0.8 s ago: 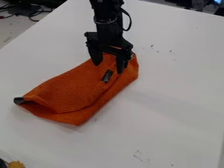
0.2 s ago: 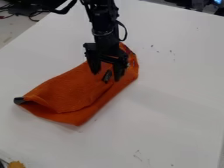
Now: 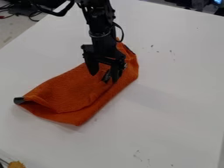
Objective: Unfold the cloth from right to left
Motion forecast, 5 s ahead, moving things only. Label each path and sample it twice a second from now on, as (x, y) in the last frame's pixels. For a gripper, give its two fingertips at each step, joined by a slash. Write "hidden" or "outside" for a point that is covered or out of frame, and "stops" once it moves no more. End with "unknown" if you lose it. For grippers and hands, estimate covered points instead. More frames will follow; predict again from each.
orange cloth: (84, 88) (84, 88) (84, 88) (84, 88) (84, 88) (84, 88) (84, 88) (84, 88) (85, 85) (85, 82) (83, 76)
black robot gripper: (93, 75)/(114, 83) (97, 80)/(107, 83) (99, 82)/(102, 83) (95, 75)/(108, 79) (91, 77)/(112, 83) (95, 80)/(107, 84) (92, 81)/(110, 85) (93, 83)/(107, 87) (88, 71)/(98, 74) (80, 55)/(87, 57) (59, 41)/(65, 42)

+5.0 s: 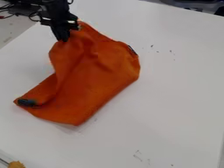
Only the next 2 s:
orange cloth: (83, 76) (77, 71) stops
black robot gripper: (59, 41)/(65, 42) (55, 38)/(59, 39) (60, 38)/(64, 40) (59, 23)/(69, 28) (58, 8)/(74, 17)

